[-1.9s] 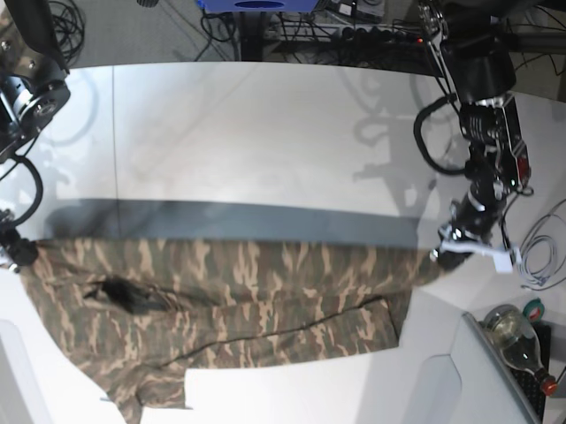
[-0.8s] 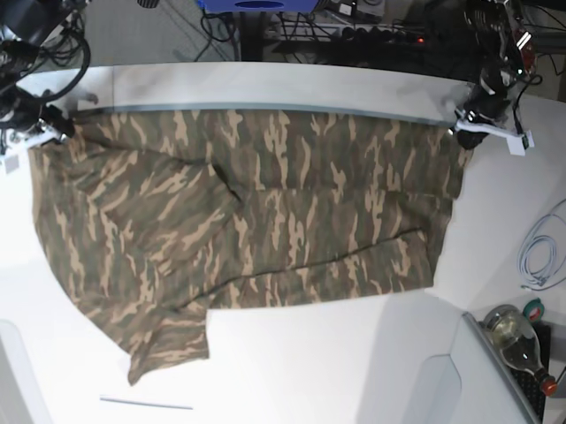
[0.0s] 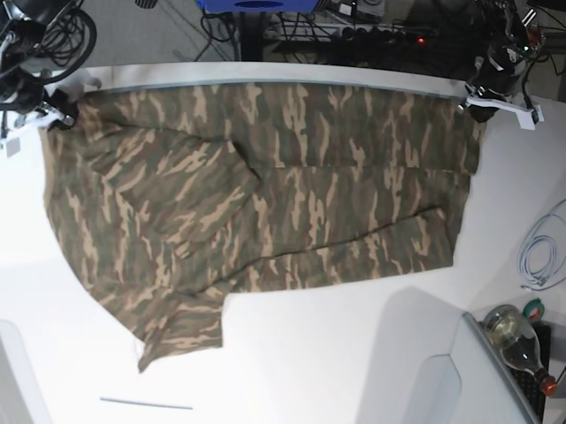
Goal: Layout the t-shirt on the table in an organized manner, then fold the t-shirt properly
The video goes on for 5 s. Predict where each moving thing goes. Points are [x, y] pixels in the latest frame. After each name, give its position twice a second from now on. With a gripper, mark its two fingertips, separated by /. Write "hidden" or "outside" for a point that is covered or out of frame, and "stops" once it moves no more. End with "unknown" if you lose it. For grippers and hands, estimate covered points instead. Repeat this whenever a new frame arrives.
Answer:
robot's left gripper: [481, 117]/[479, 118] [526, 111]/[496, 140] [490, 157]/[490, 157] [464, 135]/[464, 135] [462, 128]/[462, 128] [489, 193]/[489, 193] [504, 174]/[504, 174] [511, 168]/[511, 168] [510, 168]/[510, 168] [510, 168]/[510, 168] [520, 171]/[520, 171]
robot's right gripper: [68, 130]/[56, 122] [45, 141]/[23, 123] [61, 163]/[60, 162] [73, 128]/[72, 128] [67, 119]/[67, 119] [59, 283]/[43, 277] [82, 275]/[48, 262] [78, 263]/[72, 261] [83, 264]/[82, 263] [103, 210]/[102, 209] [119, 250]/[95, 242]

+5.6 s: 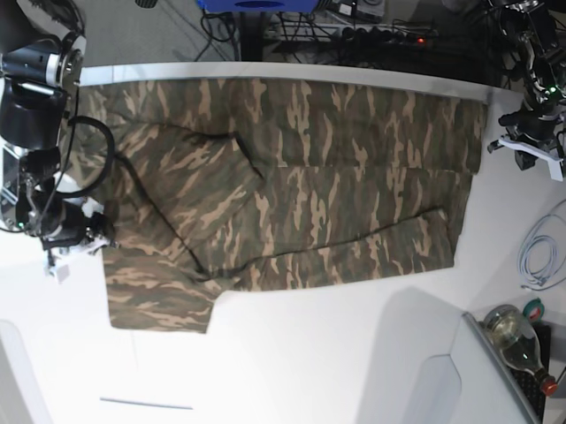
robot's left gripper: [522, 166]/[522, 166] [520, 166]/[520, 166] [516, 166]/[516, 166] [493, 200]/[466, 213] [455, 210]/[438, 225] [442, 217]/[427, 233] [425, 225]/[423, 227] [437, 247]/[436, 248] [456, 258]/[455, 259] [455, 265]/[454, 266] [453, 259]/[452, 259]
robot's right gripper: [108, 246]/[98, 240] [112, 243]/[96, 234] [106, 239]/[106, 239] [105, 248]/[104, 248] [107, 244]/[106, 244] [106, 245]/[106, 244] [106, 244]/[106, 244] [93, 252]/[92, 252] [89, 291]/[89, 291] [79, 309]/[78, 309] [78, 299]/[78, 299]

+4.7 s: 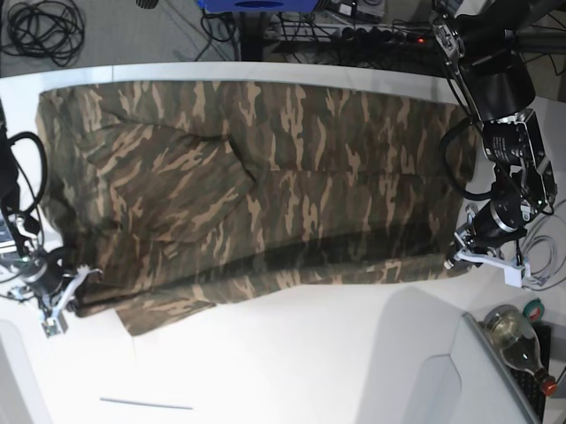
camouflage t-shirt: [248, 191] [246, 186] [248, 181] [249, 175] [247, 167] [246, 161] [245, 158] [246, 152] stops
robot's left gripper: [454, 264]/[453, 264] [452, 250]/[451, 251] [457, 241]/[456, 242] [460, 220]/[459, 221] [454, 208]/[453, 208] [453, 179]/[451, 180] [453, 175]/[452, 175] [451, 160]/[450, 161] [462, 151]/[445, 155] [529, 165]/[495, 183] [439, 165]/[438, 165]
robot's right gripper: [76, 313]/[76, 313] [79, 295]/[79, 295] [76, 272]/[76, 272] [88, 252]/[88, 253] [66, 212]/[66, 212] [74, 195]/[73, 195] [72, 191]/[72, 191] [74, 185]/[73, 185] [76, 183]/[74, 183] [70, 203]/[37, 203] [100, 275]/[70, 268]

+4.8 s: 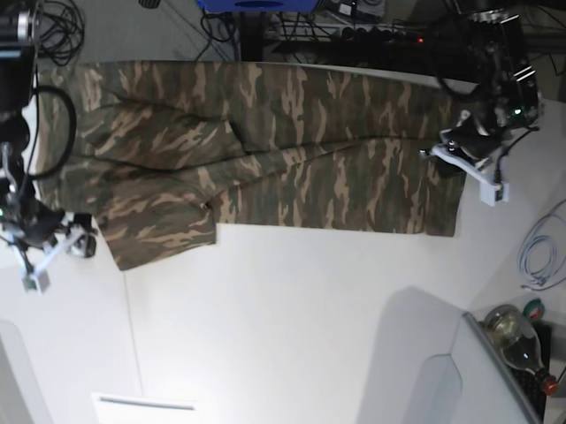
camouflage t-shirt: [248, 150] [248, 150] [248, 150] [250, 148] [252, 146] [252, 146] [252, 146] [252, 146] [252, 146] [252, 146] [265, 147]
robot's left gripper: [445, 172]/[444, 173] [464, 162]/[464, 162] [493, 155]/[493, 155] [502, 151]/[502, 151] [519, 144]/[519, 144] [518, 144]/[517, 144] [519, 145]/[519, 145] [518, 146]/[518, 146] [508, 157]/[465, 155] [474, 160]/[436, 164] [458, 169]/[456, 170]
robot's right gripper: [90, 257]/[58, 253] [119, 261]/[89, 257] [136, 261]/[117, 258] [138, 245]/[137, 245] [145, 183]/[144, 183] [146, 142]/[145, 142] [149, 154]/[126, 159] [167, 117]/[166, 117] [150, 142]/[149, 142] [154, 141]/[153, 141] [154, 138]/[153, 138]

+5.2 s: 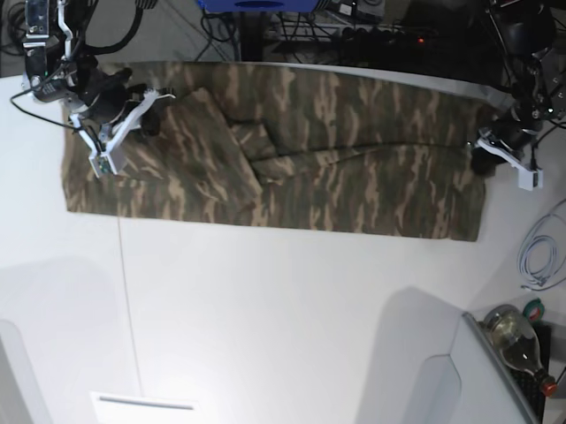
camouflage t-shirt: [273, 148] [266, 148] [242, 146] [233, 146] [231, 146] stops
robot's left gripper: [479, 174]/[477, 174] [451, 187]/[448, 186] [334, 172]/[331, 170] [297, 159]/[294, 157] [280, 154]/[278, 152] [276, 153]/[274, 151] [278, 149]/[275, 147] [259, 152]/[241, 136] [297, 175]/[297, 175] [358, 176]/[358, 176] [293, 184]/[292, 184]

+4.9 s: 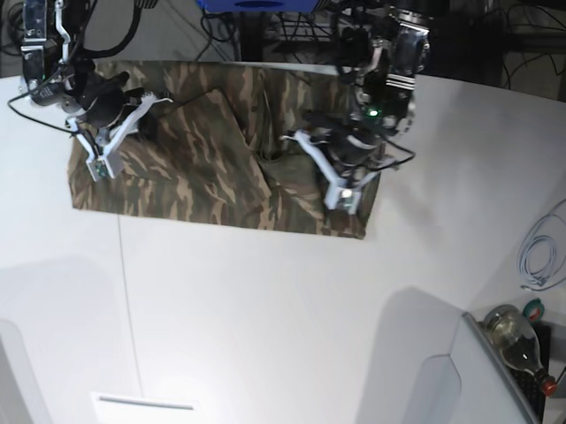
robot's left gripper: [317, 179]/[317, 178] [254, 224]/[253, 224] [375, 178]/[375, 177] [370, 135]/[369, 135] [391, 152]/[391, 152] [387, 139]/[387, 139] [395, 184]/[395, 184] [375, 229]/[375, 229] [357, 257]/[357, 257] [356, 233]/[356, 233] [361, 201]/[361, 201]
robot's right gripper: [151, 142]/[150, 142] [151, 143]/[150, 143] [207, 183]/[179, 196] [289, 231]/[287, 233] [341, 207]/[341, 207] [297, 230]/[297, 230] [297, 240]/[297, 240] [270, 220]/[269, 220] [244, 216]/[244, 216] [247, 225]/[246, 225] [202, 228]/[202, 228]

